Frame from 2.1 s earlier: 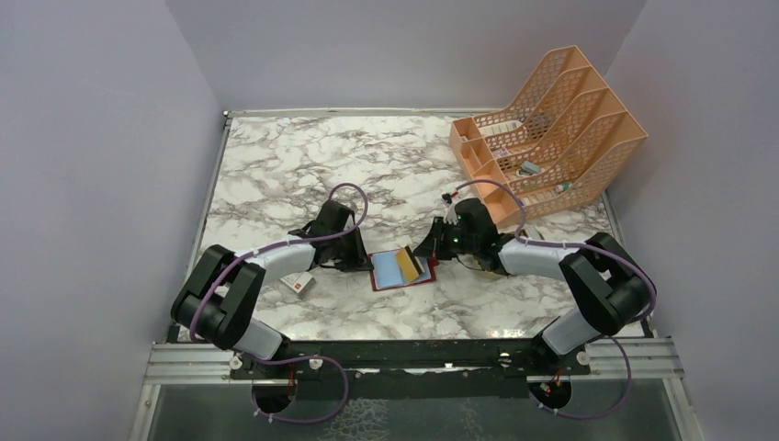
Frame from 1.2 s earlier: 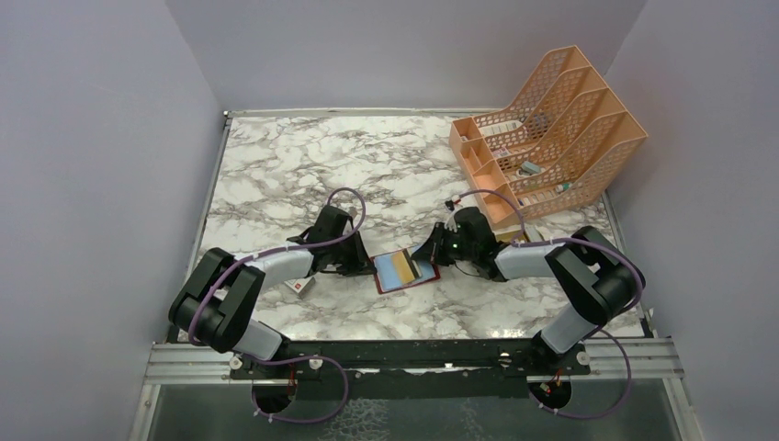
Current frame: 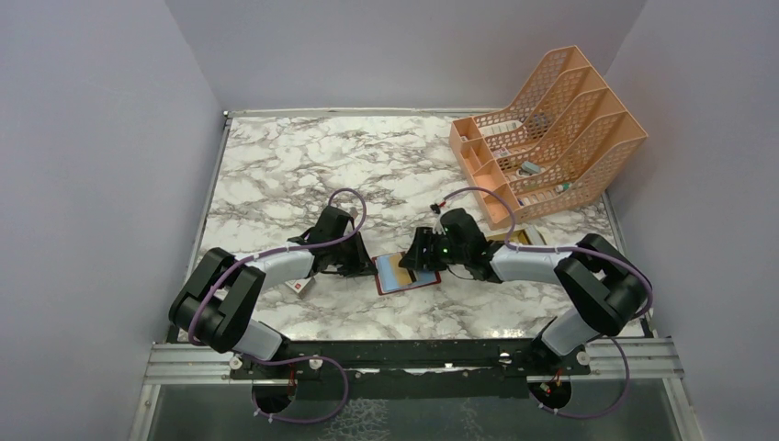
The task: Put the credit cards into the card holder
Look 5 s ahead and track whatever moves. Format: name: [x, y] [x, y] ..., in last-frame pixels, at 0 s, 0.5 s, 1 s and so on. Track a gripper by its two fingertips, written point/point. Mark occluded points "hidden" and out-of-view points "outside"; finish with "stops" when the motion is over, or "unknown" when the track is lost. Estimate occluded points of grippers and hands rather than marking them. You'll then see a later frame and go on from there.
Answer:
robot's left gripper: [375, 271]/[376, 270] [375, 271]/[376, 270] [375, 271]/[378, 270] [371, 261]/[382, 258] [369, 252]/[384, 251] stops
robot's right gripper: [400, 264]/[413, 264] [391, 265]/[404, 265] [391, 262]/[403, 262] [421, 218]/[440, 213] [487, 216]/[510, 206] [519, 240]/[536, 228] [527, 243]/[541, 231] [529, 238]/[537, 231] [530, 236]/[534, 233] [531, 235]/[533, 233] [530, 230]/[531, 229]

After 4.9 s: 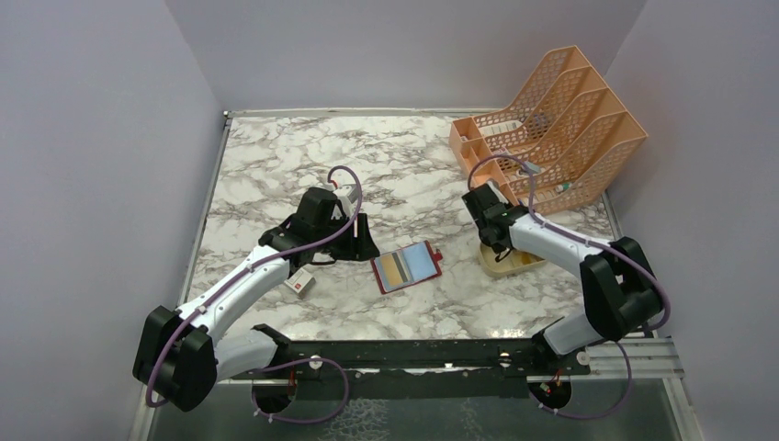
gold card with black stripe: [515, 252] [509, 240] [456, 220] [425, 220] [416, 225] [407, 234] [399, 250] [393, 263] [392, 268] stops
robot's left gripper: [363, 251]/[379, 253] [366, 251]/[381, 252] [388, 243]/[400, 241] [403, 227]/[408, 223] [407, 218]/[407, 218] [400, 227]/[400, 227] [393, 242]/[393, 242] [391, 253]/[391, 253] [391, 258]/[391, 258] stops
robot's right gripper: [531, 230]/[532, 229] [503, 210]/[505, 209] [459, 207]/[460, 207] [432, 210]/[433, 210] [426, 216]/[426, 216] [428, 222]/[437, 221] [422, 235]/[437, 232] [424, 256]/[432, 252] [427, 272]/[432, 269] [426, 257]/[436, 253] [432, 264]/[437, 262]

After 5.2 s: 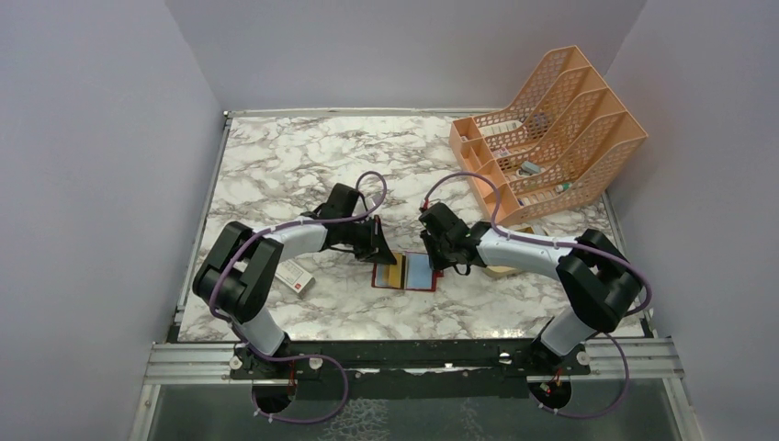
robot's left gripper: [396, 261]/[396, 261] [399, 255]/[399, 255] [398, 263]/[398, 263] [399, 260]/[399, 260] [398, 260]/[398, 260] [400, 260]/[400, 260] [400, 261]/[400, 261] [406, 262]/[406, 262] [401, 262]/[409, 259] [399, 266]/[409, 264] [412, 273]/[415, 272]

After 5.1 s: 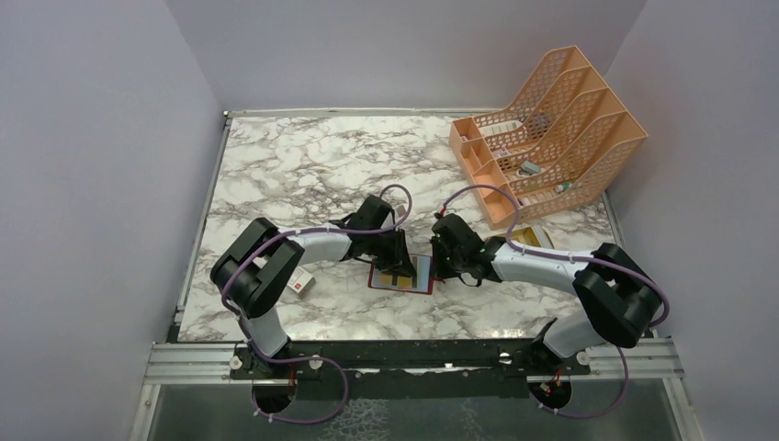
robot's left gripper: [412, 274]/[415, 273] [401, 263]/[414, 261] [401, 265]/[411, 264] [410, 267]/[418, 267] [400, 266]/[414, 266] [401, 266]/[415, 265] [409, 268]/[419, 268] [407, 270]/[420, 269] [382, 248]/[396, 245] [369, 253]/[383, 248] [371, 256]/[385, 251]
robot's right gripper: [431, 272]/[434, 271] [432, 273]/[434, 272] [432, 273]/[434, 272] [432, 273]/[434, 272] [431, 272]/[434, 272] [431, 272]/[433, 272] [431, 272]/[433, 272] [432, 271]/[437, 270] [419, 264]/[424, 264] [395, 263]/[399, 264] [401, 271]/[402, 271]

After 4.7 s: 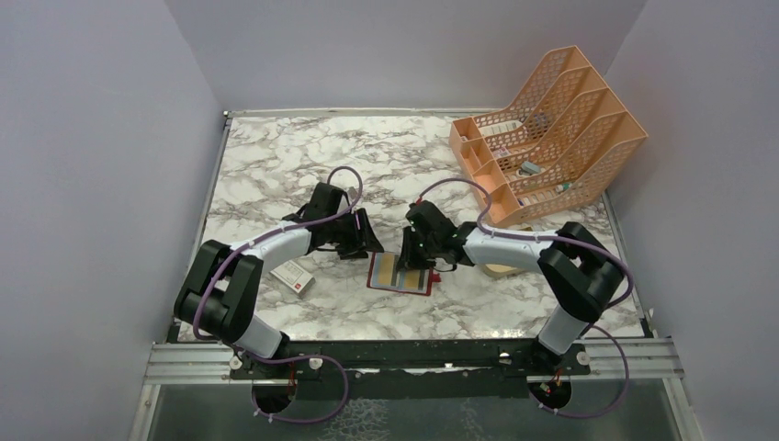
gold card with black stripe: [388, 272] [388, 272] [388, 272] [392, 271] [395, 271] [399, 270] [409, 272] [420, 273] stops
robot's left gripper: [369, 254]/[383, 249] [373, 256]/[387, 251] [378, 259]/[391, 253] [381, 260]/[393, 254] [387, 263]/[400, 256] [398, 267]/[410, 261] [416, 267]/[429, 263] [401, 258]/[424, 256] [387, 250]/[414, 257] [373, 242]/[401, 256] [371, 243]/[399, 256]
robot's right gripper: [397, 268]/[400, 268] [401, 271]/[402, 271] [401, 271]/[402, 271] [401, 271]/[402, 271] [404, 268]/[410, 268] [419, 259]/[431, 258] [450, 236]/[466, 235] [477, 219]/[496, 215] [508, 221]/[526, 217] [519, 218]/[534, 211] [526, 239]/[540, 228]

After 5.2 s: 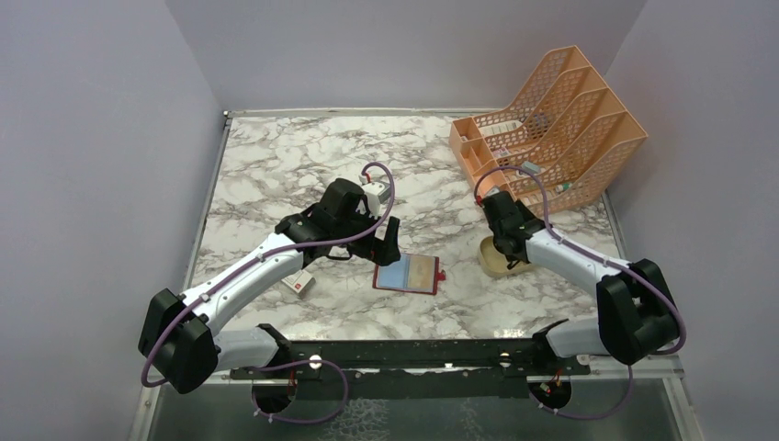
robot's left gripper: [371, 243]/[399, 256] [371, 243]/[399, 257] [371, 243]/[399, 257] [371, 243]/[399, 257] [371, 243]/[399, 257] [371, 243]/[399, 257] [371, 243]/[399, 257] [371, 243]/[399, 257] [371, 243]/[399, 257] [366, 243]/[395, 255] [381, 260]/[384, 261]
robot's right gripper: [530, 239]/[543, 228] [534, 240]/[546, 229] [536, 237]/[544, 230] [538, 235]/[542, 232] [534, 241]/[542, 233] [537, 238]/[542, 233] [538, 235]/[541, 232] [538, 232]/[540, 230] [534, 230]/[535, 229] [525, 221]/[527, 220] [491, 200]/[493, 199]

